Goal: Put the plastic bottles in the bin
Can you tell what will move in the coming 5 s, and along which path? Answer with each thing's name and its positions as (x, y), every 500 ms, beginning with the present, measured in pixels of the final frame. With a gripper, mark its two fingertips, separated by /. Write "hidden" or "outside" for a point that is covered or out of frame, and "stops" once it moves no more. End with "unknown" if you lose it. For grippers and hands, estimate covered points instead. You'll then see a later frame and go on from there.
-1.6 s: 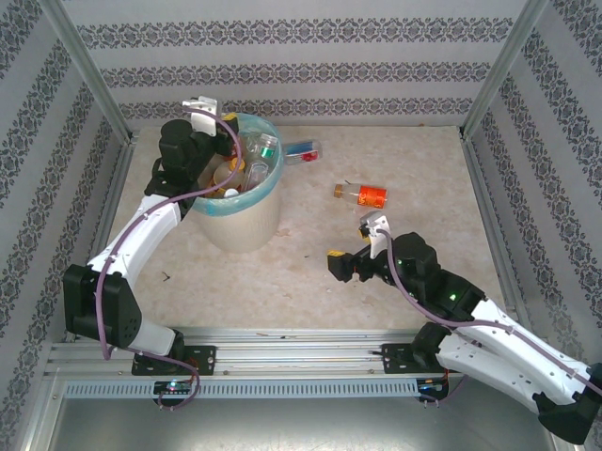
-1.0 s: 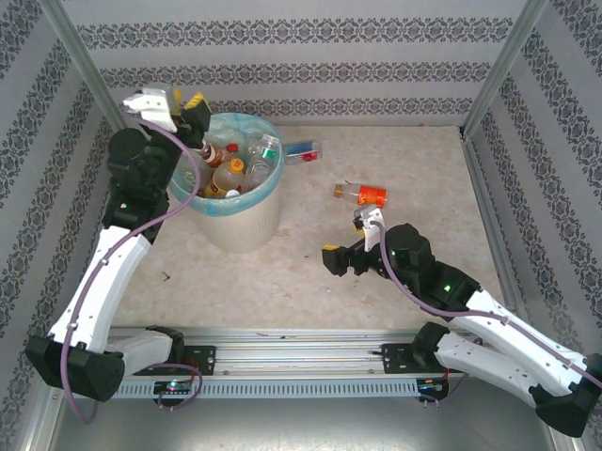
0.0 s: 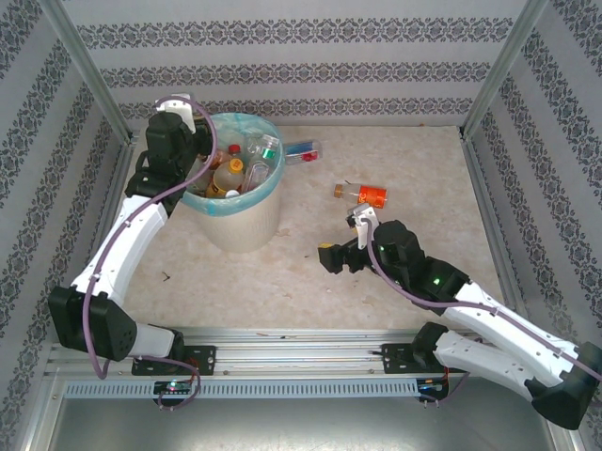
clear bottle with orange label: (363, 195) (363, 195) (363, 195) (360, 192) (357, 190) (356, 193) (367, 200) (360, 220) (350, 233) (337, 242) (271, 199)
robot's left gripper: (201, 121)/(203, 121) (181, 134)/(209, 137) (186, 131)/(213, 136) (187, 131)/(213, 136) (189, 132)/(214, 135) (226, 138)/(249, 145) (325, 181)/(346, 199) (339, 165)/(362, 186) (349, 187)/(364, 206) (341, 201)/(347, 210) (249, 161)/(262, 168)
robot's right gripper: (321, 245)/(351, 229) (339, 188)/(372, 182) (353, 196)/(382, 191) (352, 197)/(380, 188) (351, 207)/(367, 202) (350, 215)/(367, 212) (355, 222)/(372, 219) (347, 242)/(360, 231) (335, 263)/(342, 245) (325, 270)/(334, 248) (326, 244)/(350, 218)

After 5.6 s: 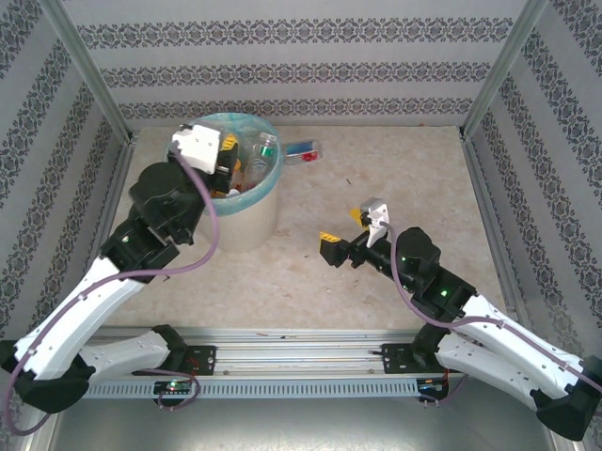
clear bottle with yellow cap: (226, 179) (231, 170) (233, 166) stops
robot's left gripper: (209, 130)/(227, 135) (220, 142)/(235, 148) (218, 142)/(233, 147) (223, 143)/(237, 149) (223, 145)/(241, 152) (229, 154)/(248, 162) (225, 152)/(236, 156) (236, 160)/(251, 166) (232, 150)/(253, 161) (236, 153)/(257, 162) (236, 153)/(257, 162)
robot's right gripper: (320, 233)/(348, 214) (311, 231)/(339, 214) (307, 227)/(335, 211) (307, 224)/(336, 209) (309, 223)/(339, 208) (318, 217)/(349, 204) (313, 216)/(344, 204) (306, 203)/(338, 192) (313, 138)/(341, 125) (288, 139)/(310, 140) (287, 135)/(308, 139)

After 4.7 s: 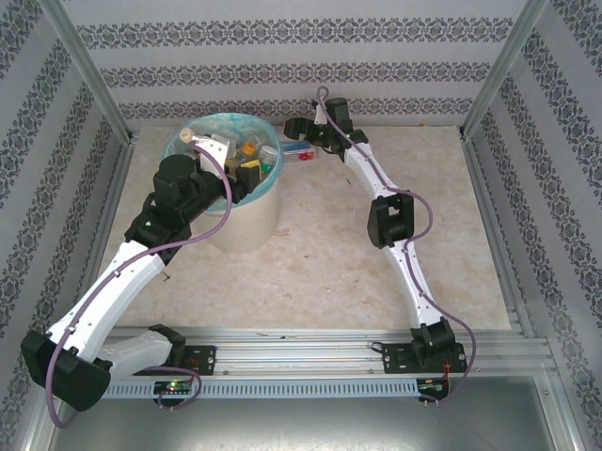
clear bottle with blue cap: (293, 152) (295, 157) (292, 162) (289, 168) (297, 177) (316, 192) (344, 213) (347, 223) (350, 232) (348, 237) (349, 238)
robot's left gripper: (236, 153)/(257, 162) (236, 153)/(258, 163) (236, 153)/(258, 162) (236, 153)/(257, 162) (236, 153)/(257, 162) (245, 157)/(266, 167) (298, 161)/(319, 176) (348, 180)/(364, 202) (360, 182)/(369, 211) (351, 190)/(359, 216) (347, 205)/(350, 220)
robot's right gripper: (287, 129)/(307, 134) (286, 150)/(309, 152) (283, 162)/(307, 158) (280, 170)/(303, 166) (286, 181)/(300, 180) (315, 211)/(329, 210) (342, 232)/(355, 229) (351, 242)/(362, 231) (342, 258)/(350, 243) (338, 266)/(345, 250) (340, 266)/(346, 247)

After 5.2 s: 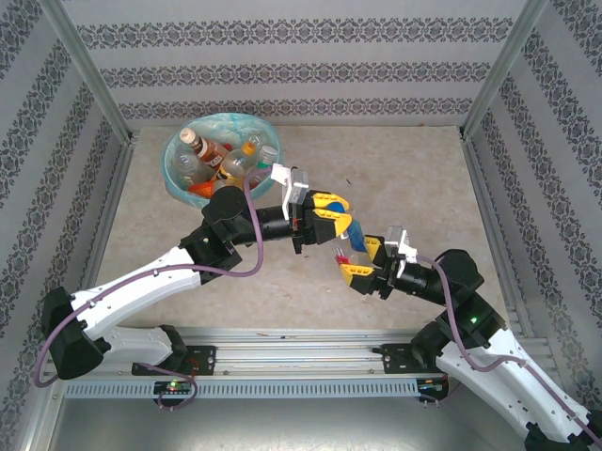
clear bottle with blue cap: (349, 239) (315, 214) (219, 158) (215, 170) (211, 181) (212, 186) (216, 187) (221, 187) (222, 187) stops
robot's left gripper: (348, 207)/(350, 215) (308, 178)/(314, 186) (191, 113)/(206, 116) (207, 134)/(218, 138) (197, 146)/(208, 148) (226, 143)/(241, 149) (235, 160)/(259, 171) (227, 154)/(250, 162) (137, 199)/(166, 191) (147, 221)/(183, 214) (162, 221)/(195, 216)
robot's right gripper: (340, 266)/(347, 247) (341, 264)/(358, 232) (337, 253)/(359, 226) (337, 253)/(358, 227) (335, 252)/(357, 227) (332, 253)/(354, 229) (327, 253)/(349, 229) (324, 251)/(345, 227) (354, 208)/(389, 202) (404, 213)/(438, 219) (390, 216)/(421, 217)

